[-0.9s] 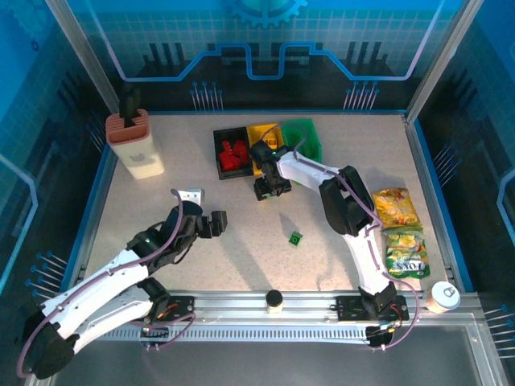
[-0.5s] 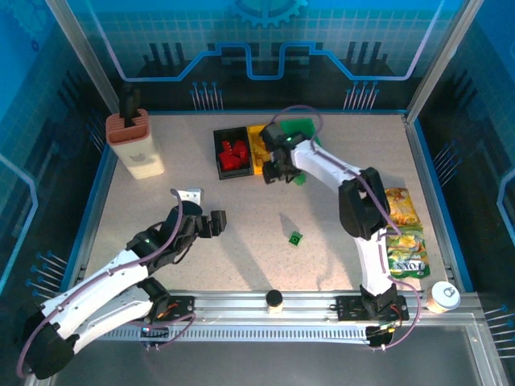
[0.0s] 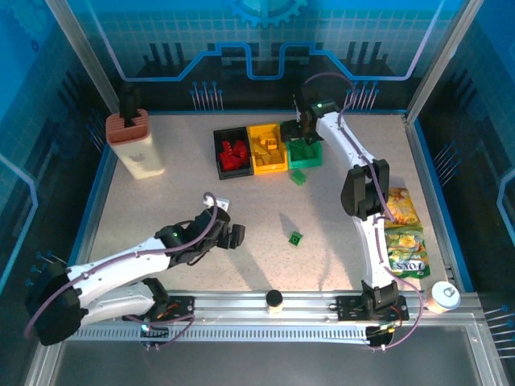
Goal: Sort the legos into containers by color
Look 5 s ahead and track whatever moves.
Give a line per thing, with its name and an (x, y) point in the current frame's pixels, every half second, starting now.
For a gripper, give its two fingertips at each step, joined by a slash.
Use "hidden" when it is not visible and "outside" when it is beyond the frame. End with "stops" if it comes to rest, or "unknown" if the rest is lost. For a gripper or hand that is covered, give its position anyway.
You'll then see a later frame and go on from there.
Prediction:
green lego brick: (298, 177) (298, 177) (299, 177) (303, 156) (303, 141) (300, 138) (296, 136) hidden hidden (296, 136) (296, 136)
small square green lego: (295, 238) (295, 238) (295, 238) (295, 238) hidden hidden hidden hidden hidden (305, 143) (305, 143)
robot's left gripper: (214, 223)/(239, 229) (249, 212)/(272, 222) (265, 219)/(285, 231) (266, 222)/(286, 234) (271, 225)/(290, 238) (281, 225)/(299, 238) (287, 233)/(298, 241) (298, 195)/(305, 199) (290, 140)/(314, 150) (250, 169)/(277, 180) (187, 180)/(219, 181)
robot's right gripper: (287, 138)/(311, 136) (295, 168)/(318, 165) (292, 182)/(307, 179) (295, 173)/(301, 171) (292, 143)/(318, 139) (305, 165)/(333, 162) (310, 181)/(338, 180) (332, 195)/(361, 201) (336, 198)/(364, 205) (330, 208)/(358, 213) (326, 198)/(356, 196)

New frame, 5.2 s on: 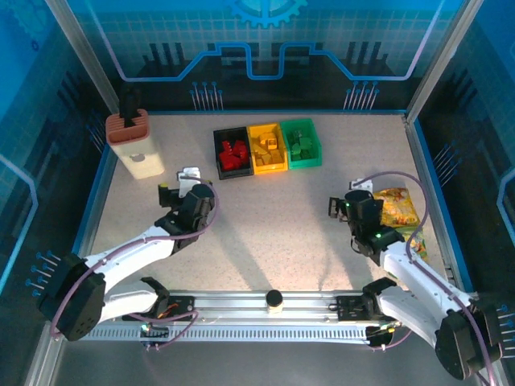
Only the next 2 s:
robot's left gripper: (167, 184)/(198, 182) (150, 202)/(180, 195) (155, 192)/(184, 187) (164, 182)/(193, 182) (162, 179)/(189, 177)
robot's right gripper: (338, 199)/(369, 200) (344, 208)/(375, 207) (340, 196)/(368, 194) (335, 179)/(363, 176) (338, 177)/(366, 176)

